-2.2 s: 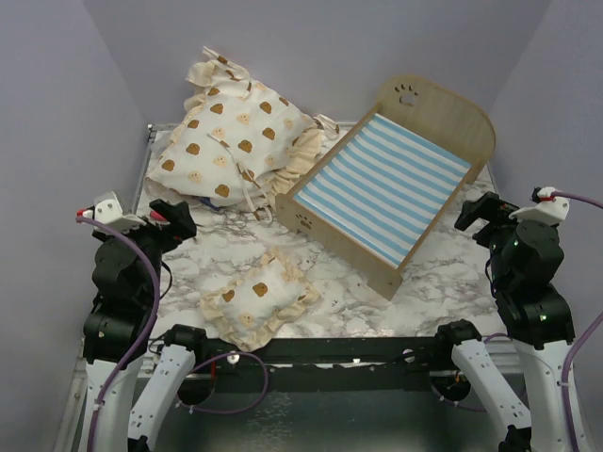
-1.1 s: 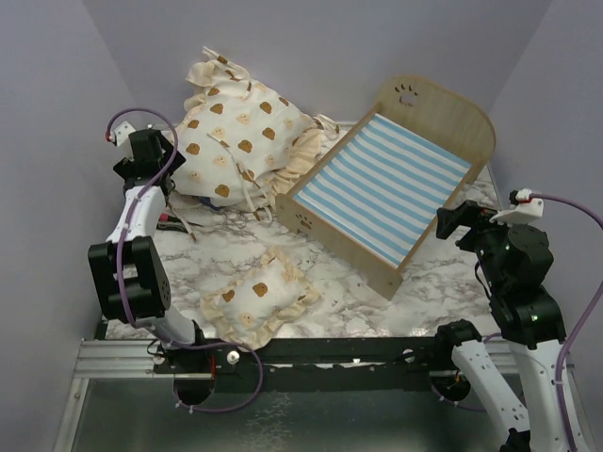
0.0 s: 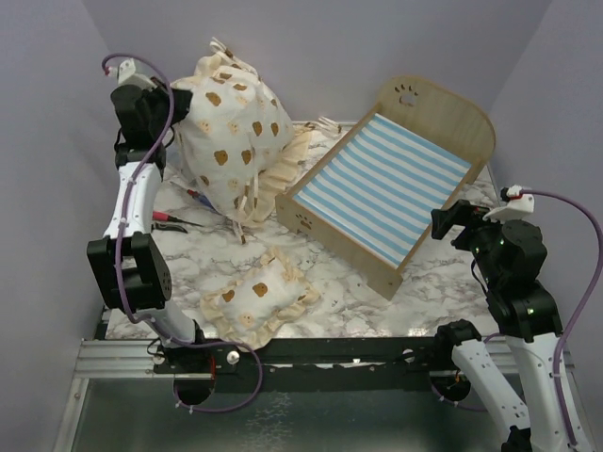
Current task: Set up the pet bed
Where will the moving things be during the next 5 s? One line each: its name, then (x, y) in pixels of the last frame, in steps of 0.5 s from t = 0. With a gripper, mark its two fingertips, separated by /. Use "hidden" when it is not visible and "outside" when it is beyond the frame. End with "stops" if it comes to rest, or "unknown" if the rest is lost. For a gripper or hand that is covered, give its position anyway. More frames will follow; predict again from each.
large bear-print cushion: (236, 143) (326, 162) (359, 206) (369, 241) (367, 242) (374, 217) (388, 160) (393, 161) (398, 162) (390, 172) (387, 176)
robot's left gripper: (189, 92)/(189, 92) (371, 142)/(371, 142) (436, 264)/(438, 273) (368, 219)/(389, 244) (321, 212)/(347, 219) (355, 193)/(355, 193) (366, 120)/(366, 120) (354, 149)/(354, 149) (358, 137)/(358, 137) (315, 135)/(342, 143) (255, 178)/(289, 187)
robot's right gripper: (434, 209)/(468, 216) (446, 198)/(482, 206) (461, 179)/(499, 192) (415, 188)/(450, 195) (389, 213)/(413, 219) (404, 195)/(404, 195) (436, 134)/(436, 134) (424, 157)/(424, 157) (436, 131)/(438, 131) (427, 146)/(458, 151) (405, 194)/(432, 199)

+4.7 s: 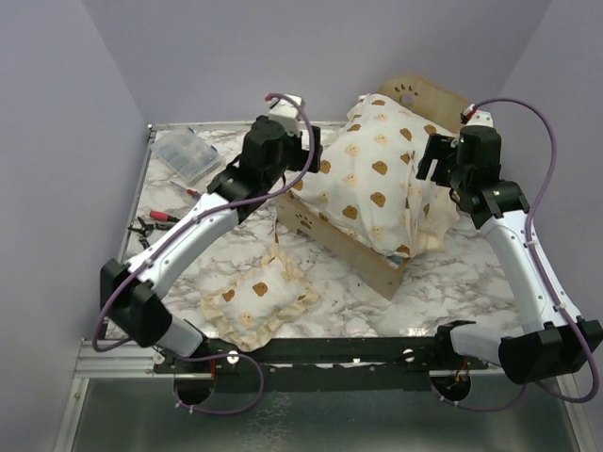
wooden pet bed frame with striped base: (387, 186) (387, 186) (387, 186) (387, 186) (387, 186) (387, 186) (387, 186) (383, 182) (384, 176) stops
robot's left gripper: (288, 140)/(321, 148) (247, 194)/(281, 203) (238, 185)/(274, 193) (236, 185)/(272, 192) (237, 187)/(272, 194) (231, 193)/(267, 199) (217, 202)/(254, 206) (213, 205)/(249, 207) stops
robot's right gripper: (420, 164)/(450, 169) (406, 202)/(427, 206) (435, 222)/(441, 225) (446, 260)/(453, 269) (433, 263)/(453, 279) (393, 236)/(412, 236) (355, 250)/(372, 243) (335, 244)/(335, 244) (304, 207)/(306, 207) (311, 213)/(313, 213) (295, 205)/(297, 205)

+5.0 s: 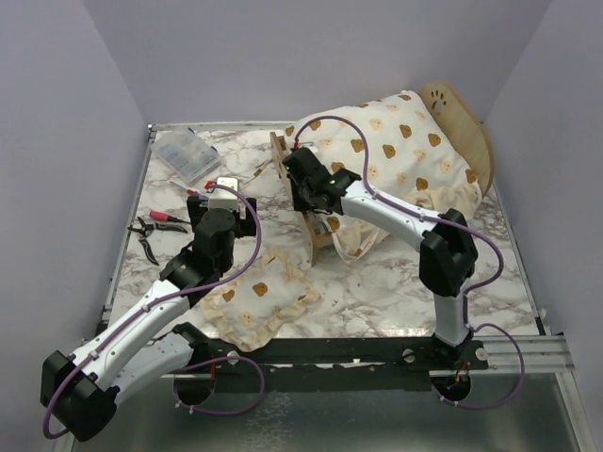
large bear-print cushion: (381, 167) (368, 165) (366, 165) (366, 165) (366, 165) (366, 165) (366, 165) (366, 165) (369, 169) stops
robot's left gripper: (209, 206)/(246, 208) (229, 207)/(265, 209) (267, 201)/(298, 203) (293, 214)/(325, 222) (279, 227)/(311, 232) (279, 229)/(310, 233) (277, 230)/(309, 234) (277, 230)/(309, 234) (272, 230)/(304, 234) stops
robot's right gripper: (295, 204)/(297, 204) (290, 175)/(311, 172) (404, 186)/(427, 189) (395, 204)/(407, 205) (383, 213)/(391, 214) (380, 219)/(380, 219) (375, 217)/(390, 218) (378, 221)/(378, 221) (378, 239)/(378, 239) (403, 221)/(423, 227) (408, 217)/(428, 224)

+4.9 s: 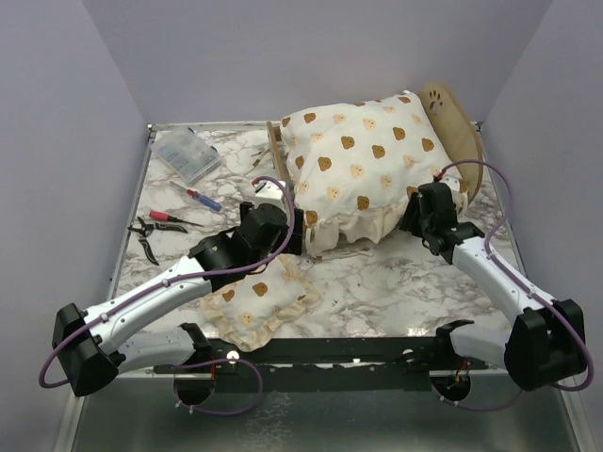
robot's left gripper: (269, 228)/(302, 234) (269, 228)/(302, 234) (264, 226)/(298, 233) (282, 235)/(312, 240) (303, 239)/(315, 240) (306, 243)/(306, 243) (302, 235)/(302, 235) (319, 225)/(319, 225) (324, 223)/(324, 223) stops
robot's right gripper: (407, 220)/(427, 226) (425, 216)/(425, 216) (438, 220)/(445, 222) (371, 222)/(386, 223) (361, 234)/(376, 236) (361, 238)/(375, 239) (348, 241)/(360, 238) (318, 253)/(328, 245) (318, 258)/(329, 251) (326, 254)/(337, 243) (312, 254)/(323, 244)

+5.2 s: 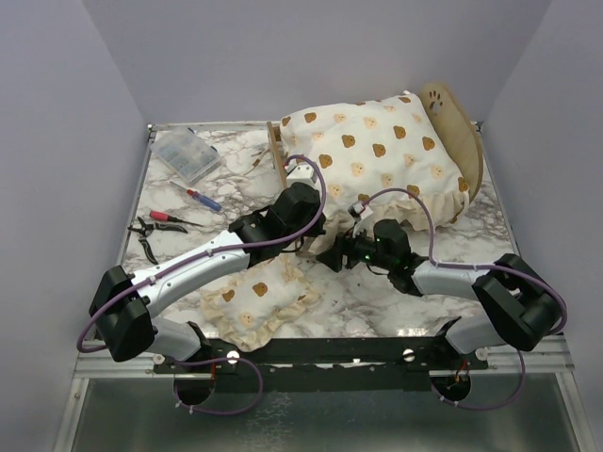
robot's left gripper: (325, 218)/(325, 218) (326, 218)/(326, 218) (329, 218)/(329, 218) (332, 216)/(332, 216) (303, 220)/(318, 220) (295, 246)/(314, 248) (306, 246)/(320, 247) (309, 243)/(319, 244) (313, 232)/(313, 232) (316, 193)/(316, 193) (302, 192)/(302, 192)
robot's right gripper: (316, 257)/(328, 248) (321, 248)/(330, 238) (318, 239)/(324, 234) (320, 225)/(320, 225) (332, 217)/(332, 217) (338, 214)/(338, 214) (340, 215)/(340, 215) (339, 218)/(339, 218) (341, 220)/(341, 220) (340, 218)/(340, 218) (336, 222)/(336, 222)

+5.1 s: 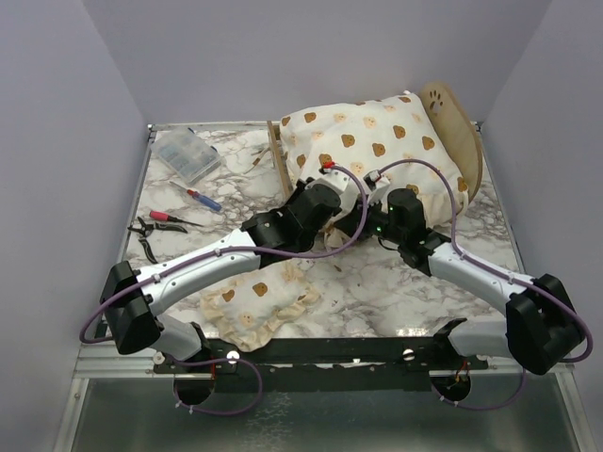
robot's left gripper: (299, 195)/(299, 195) (294, 197)/(294, 197) (300, 184)/(300, 184) (299, 194)/(299, 194) (294, 212)/(305, 217) (273, 214)/(291, 217) (285, 214)/(294, 216) (288, 195)/(289, 196) (265, 190)/(291, 196) (235, 191)/(268, 197) (228, 187)/(261, 191)
robot's right gripper: (335, 223)/(335, 223) (333, 226)/(333, 226) (333, 226)/(333, 226) (331, 227)/(331, 227) (330, 229)/(330, 229) (327, 212)/(327, 212) (335, 218)/(345, 215) (310, 249)/(322, 242) (306, 255)/(317, 250) (289, 250)/(302, 242) (300, 246)/(300, 246)

